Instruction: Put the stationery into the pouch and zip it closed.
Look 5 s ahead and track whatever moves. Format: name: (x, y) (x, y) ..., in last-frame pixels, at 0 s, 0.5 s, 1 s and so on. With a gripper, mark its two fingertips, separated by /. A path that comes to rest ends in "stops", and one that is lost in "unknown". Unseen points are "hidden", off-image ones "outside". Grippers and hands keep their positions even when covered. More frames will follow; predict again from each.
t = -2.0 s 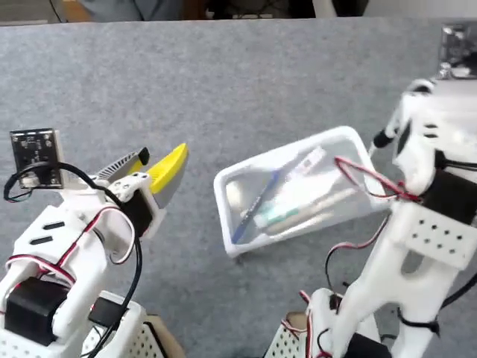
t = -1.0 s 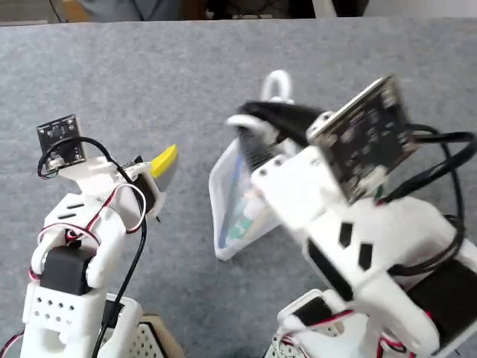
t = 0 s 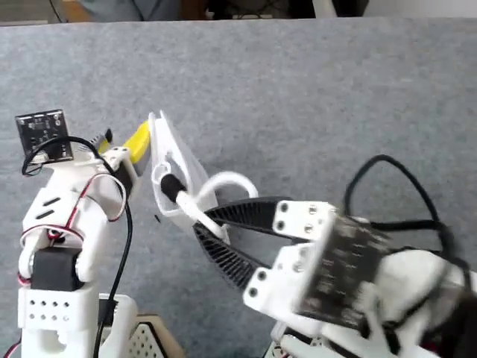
translucent white zipper pouch: (188, 180) (186, 186) (205, 195) (224, 203) (243, 211) (244, 215) (246, 219) (247, 221) (294, 140) (244, 222) (248, 220)
blue pen: hidden hidden hidden hidden (229, 236) hidden hidden hidden (270, 148) hidden hidden
left gripper: (110, 130)/(148, 121) (104, 123)/(145, 122) (119, 130)/(160, 131) (135, 136)/(175, 141) (151, 143)/(190, 151) (167, 173)/(201, 191) (183, 203)/(212, 231) (162, 159)/(186, 164) (151, 154)/(174, 157) (158, 169)/(183, 181) (157, 199)/(184, 221)
right gripper: (195, 225)/(203, 213) (234, 190)/(247, 179) (232, 160)/(243, 150) (229, 130)/(239, 121) (227, 100)/(236, 92) (174, 159)/(180, 149) (122, 217)/(125, 206) (243, 37)/(262, 31) (335, 0)/(352, 0) (198, 119)/(204, 110) (227, 114)/(236, 106)

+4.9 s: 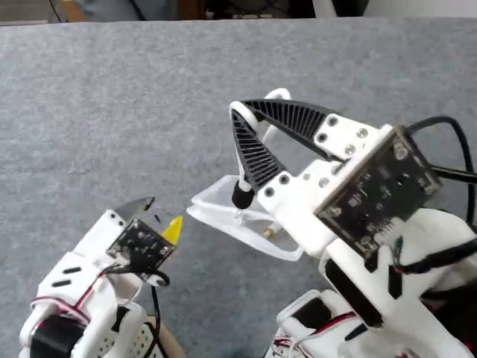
translucent white zipper pouch: (249, 218) (244, 229) (249, 240) (255, 239) (259, 223) (256, 205) (244, 186) (241, 190) (337, 221) (334, 213) (315, 189)
green and white glue stick: hidden hidden hidden hidden hidden hidden hidden hidden (331, 204) (306, 197) (277, 192)
blue pen: hidden hidden hidden hidden hidden hidden hidden hidden (336, 240) (327, 226) (309, 206)
left gripper: (154, 198)/(182, 216) (165, 203)/(193, 239) (193, 219)/(215, 255) (207, 225)/(226, 257) (214, 223)/(222, 236) (212, 218)/(216, 225) (195, 210)/(202, 216) (192, 212)/(198, 218) (181, 207)/(185, 210) (161, 177)/(165, 178) (148, 168)/(155, 170)
right gripper: (232, 110)/(240, 101) (209, 133)/(218, 124) (204, 141)/(211, 133) (203, 143)/(212, 134) (203, 143)/(211, 134) (230, 125)/(242, 117) (324, 111)/(334, 103) (428, 92)/(438, 86) outside (375, 88)/(385, 84) (298, 109)/(307, 104)

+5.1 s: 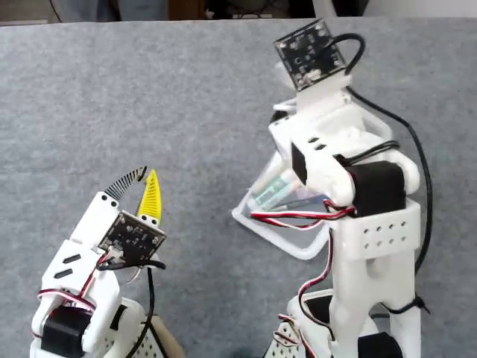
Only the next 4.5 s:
translucent white zipper pouch: (312, 183) (301, 179) stops
left gripper: (146, 167)/(154, 169) (143, 168)/(178, 188) (129, 176)/(150, 184) (129, 201)/(142, 200) (134, 227)/(150, 229) (141, 240)/(153, 243) (143, 245)/(154, 247) stops
right gripper: (279, 115)/(288, 109) (273, 136)/(349, 97) (298, 160)/(329, 153) (300, 187)/(318, 183) (306, 205)/(319, 202) (308, 218)/(318, 216) (308, 227)/(317, 226) stops

